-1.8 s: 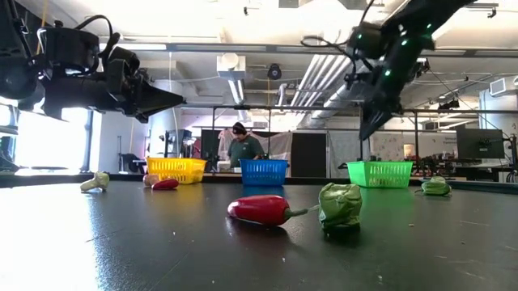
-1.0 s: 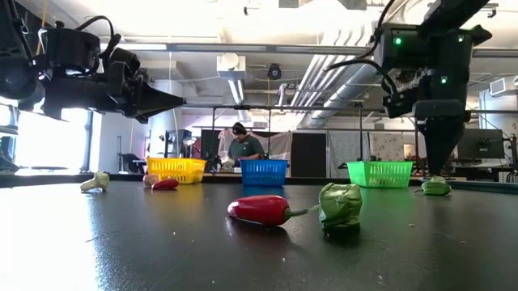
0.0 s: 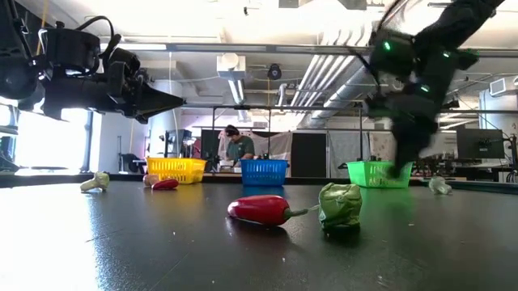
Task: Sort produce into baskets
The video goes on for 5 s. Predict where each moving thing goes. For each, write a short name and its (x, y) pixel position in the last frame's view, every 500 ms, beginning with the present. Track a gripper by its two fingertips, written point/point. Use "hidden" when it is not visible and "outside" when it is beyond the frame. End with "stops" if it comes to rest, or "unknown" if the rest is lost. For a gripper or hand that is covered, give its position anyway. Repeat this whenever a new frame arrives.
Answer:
small green leafy vegetable: (393, 172) (331, 162) (270, 153) (265, 158) hidden hidden hidden hidden hidden hidden hidden
red and pink bulb: (151, 180) (151, 180) (151, 180) (151, 180) (151, 180) (151, 180) (151, 180) (152, 180) (153, 180) (159, 180) (165, 180)
left gripper: (185, 100)/(183, 102) (185, 101)/(183, 103) (185, 102)/(183, 103) (185, 103)/(183, 105) (183, 111)/(180, 112) (197, 138)/(200, 137) (154, 171)/(159, 169) (150, 176)/(156, 174) (155, 179)/(159, 177) (158, 178)/(163, 176) (162, 178)/(166, 175)
right gripper: (396, 175)/(391, 173) (334, 166)/(330, 163) (273, 156)/(269, 153) (270, 157)/(265, 155) (268, 139)/(264, 137) (300, 141)/(296, 139) (306, 145)/(303, 143) (304, 144)/(301, 141) (299, 142)/(296, 139) (279, 134)/(277, 132) (258, 126)/(257, 125)

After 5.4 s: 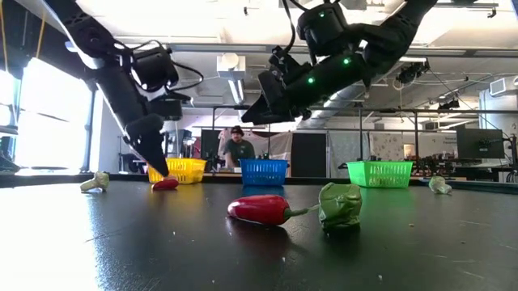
red and pink bulb: (169, 179) (182, 181) (194, 183) (224, 174) (266, 158) (308, 143) hidden hidden hidden hidden hidden
left gripper: (165, 177)/(169, 175) (172, 175)/(177, 172) (179, 173)/(184, 170) (182, 171)/(187, 168) (182, 170)/(187, 166) (181, 168)/(186, 165) (182, 165)/(187, 162) (183, 162)/(188, 159) (185, 159)/(189, 156) (167, 156)/(172, 153) (135, 157)/(141, 154)
right gripper: (242, 120)/(241, 119) (223, 139)/(222, 137) (204, 158)/(202, 155) (223, 161)/(220, 157) (267, 152)/(264, 149) (312, 143)/(308, 140) (331, 139)/(327, 136) (333, 138)/(329, 135) (335, 136)/(331, 134) (324, 132)/(321, 129) (309, 126)/(306, 123)

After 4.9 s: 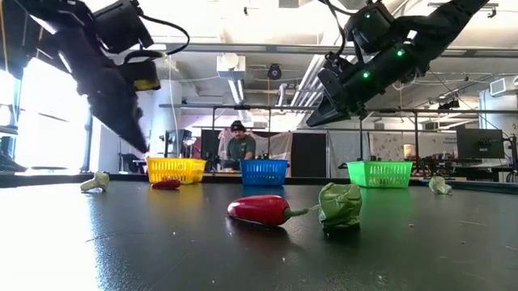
pale green floret: (96, 182) (96, 182) (146, 152) (196, 123) (224, 95) (245, 71) (247, 69) (256, 75) (299, 107) (342, 138) (377, 163)
left gripper: (143, 153)/(149, 150) (103, 172)/(109, 171) (151, 146)/(155, 144) (198, 120)/(201, 118) (227, 92)/(229, 91) (249, 67)/(249, 66) (250, 63)/(250, 64) (248, 67)/(248, 69) (244, 76)/(244, 81) (240, 86)/(239, 93) (235, 92)/(234, 103)
right gripper: (309, 126)/(306, 123) (308, 126)/(305, 123) (302, 117)/(299, 115) (296, 107)/(293, 107) (274, 90)/(273, 92) (251, 72)/(252, 75) (249, 69)/(250, 71) (251, 74)/(252, 77) (297, 106)/(295, 107) (342, 137)/(339, 137) (376, 158)/(371, 156)

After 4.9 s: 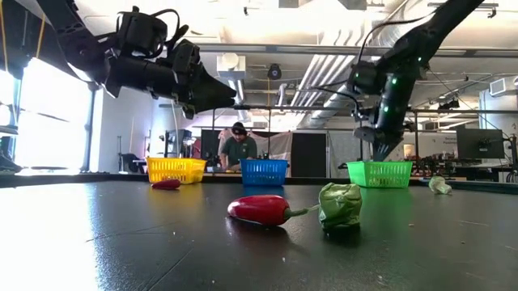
red chili pepper: (263, 210) (263, 210) (263, 210) (263, 210) (263, 210) (265, 210) (269, 186) (268, 147) (195, 145) (172, 163) hidden
left gripper: (236, 93)/(236, 103) (231, 86)/(226, 104) (226, 79)/(216, 106) (222, 88)/(214, 116) (221, 157)/(242, 162) (231, 219)/(257, 206) (242, 193)/(256, 185) (257, 149)/(261, 146) (188, 145)/(193, 143) (166, 164)/(177, 163) (180, 160)/(189, 158)
right gripper: (379, 162)/(374, 161) (365, 142)/(358, 139) (351, 121)/(343, 117) (340, 104)/(330, 99) (339, 102)/(330, 96) (340, 102)/(331, 97) (343, 107)/(334, 102) (347, 115)/(342, 112) (345, 130)/(338, 126) (342, 128)/(333, 123) (341, 127)/(332, 122)

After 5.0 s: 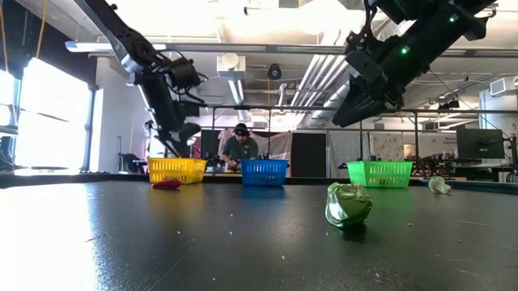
red and pink bulb: hidden hidden hidden hidden hidden hidden (503, 155) (372, 146) (373, 159) (379, 174) hidden
left gripper: (180, 160)/(189, 158) (202, 144)/(206, 142) (210, 112)/(210, 113) (215, 100)/(212, 104) (218, 103)/(215, 107) (225, 123)/(223, 126) (226, 125)/(223, 129) (227, 125)/(224, 129) (225, 125)/(223, 128) (209, 119)/(207, 122) (123, 111)/(130, 117)
right gripper: (341, 127)/(332, 122) (340, 125)/(332, 117) (358, 116)/(349, 107) outside outside outside (516, 160)/(510, 151) (374, 145)/(369, 143) (376, 157)/(371, 155) (384, 164)/(374, 164) (352, 144)/(344, 144)

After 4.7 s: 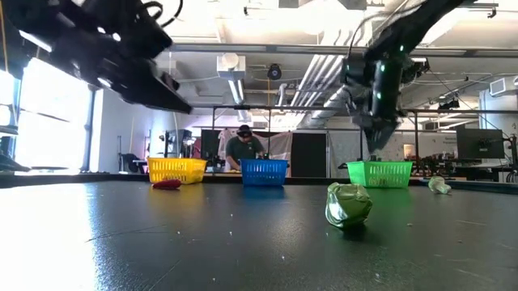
pinkish garlic bulb: hidden hidden hidden (0, 188) (106, 160) (214, 120) (250, 108) (257, 105) (264, 104) (305, 120) (355, 141)
left gripper: (191, 108)/(189, 113) (78, 114)/(91, 120) (13, 160)/(25, 159) (0, 192)/(4, 185) (102, 165)/(108, 159) (211, 126)/(216, 122) (250, 113)/(253, 110) (259, 110)/(261, 107) (259, 109)/(262, 106) (252, 110)/(253, 111) (243, 111)/(242, 116)
right gripper: (380, 150)/(370, 153) (333, 140)/(327, 138) (313, 134)/(308, 131) (312, 133)/(307, 130) (306, 126)/(299, 122) (281, 106)/(277, 103) (262, 98)/(261, 96) (262, 101)/(260, 100) (269, 102)/(267, 100) (309, 118)/(307, 115) (358, 139)/(354, 137)

